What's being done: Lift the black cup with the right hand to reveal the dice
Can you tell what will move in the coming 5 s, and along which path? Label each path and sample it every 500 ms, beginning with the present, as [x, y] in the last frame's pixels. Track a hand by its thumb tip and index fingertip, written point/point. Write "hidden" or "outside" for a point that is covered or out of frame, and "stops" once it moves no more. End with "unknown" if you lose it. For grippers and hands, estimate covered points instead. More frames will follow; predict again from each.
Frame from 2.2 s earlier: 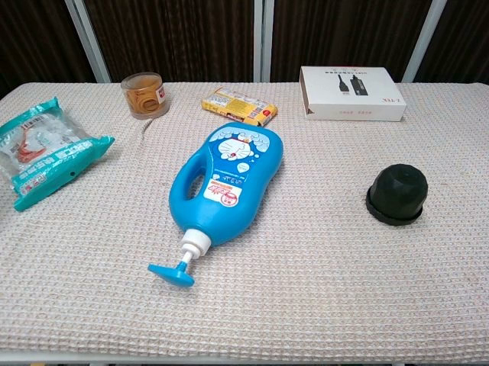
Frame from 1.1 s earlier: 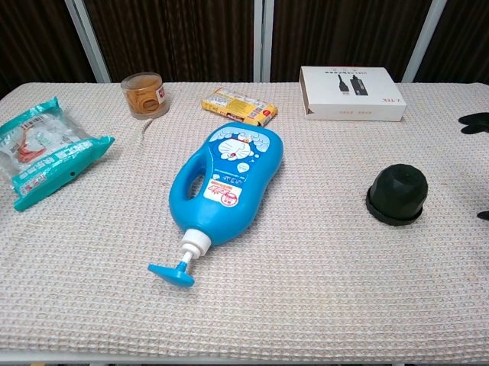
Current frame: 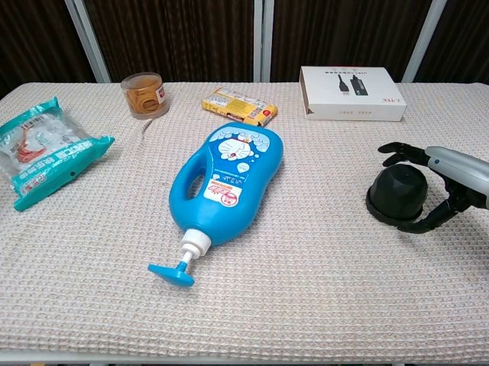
black dice cup: [398, 191] [398, 191] [398, 191] [400, 189] [414, 163] [431, 131] hidden [441, 120] hidden [447, 130] [441, 121]
black round dice tray: [393, 204] [393, 204] [393, 204] [395, 201] [407, 176] [447, 88] [463, 56] [429, 137] hidden [440, 146] [435, 136]
right robot hand: [399, 227]/[379, 149] [399, 228]/[381, 152] [395, 227]/[380, 153] [397, 222]/[382, 150] [408, 198]/[395, 132] [421, 168]/[409, 113] outside [432, 160]/[417, 101] outside [444, 167]/[428, 111] [439, 157]/[421, 103]

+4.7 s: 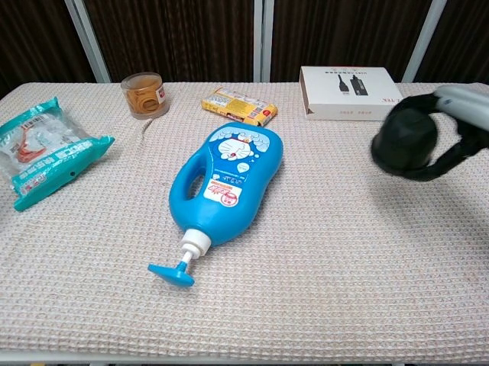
black dice cup: [407, 140] [465, 109] [351, 135] [374, 135] [412, 125] [423, 116] [461, 142] [431, 177] [425, 186] [427, 192] [428, 192]
black round dice tray: [400, 153] [458, 125] [347, 151] [369, 150] [406, 140] [416, 133] [453, 158] [425, 190] [419, 199] [421, 205] [421, 206]
right robot hand: [403, 175]/[387, 118] [464, 145]/[443, 93] [349, 172]/[334, 109] [372, 171]/[357, 107] [409, 161]/[394, 100] [419, 155]/[405, 90] [457, 179]/[441, 120] [428, 209]/[411, 155] [424, 218]/[407, 160] [433, 221]/[409, 143] [431, 215]/[411, 136]

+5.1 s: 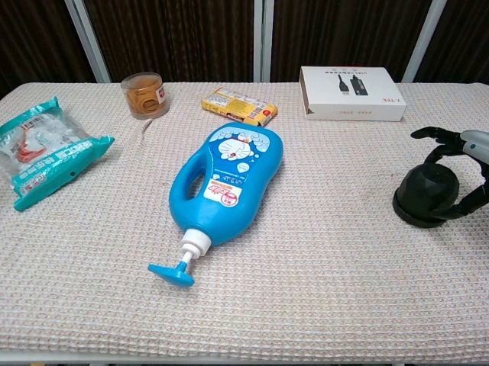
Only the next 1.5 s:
black dice cup: [428, 191] [444, 168] [487, 180] [479, 196]
right robot hand: [430, 213]/[412, 136] [447, 191]/[432, 110] outside outside

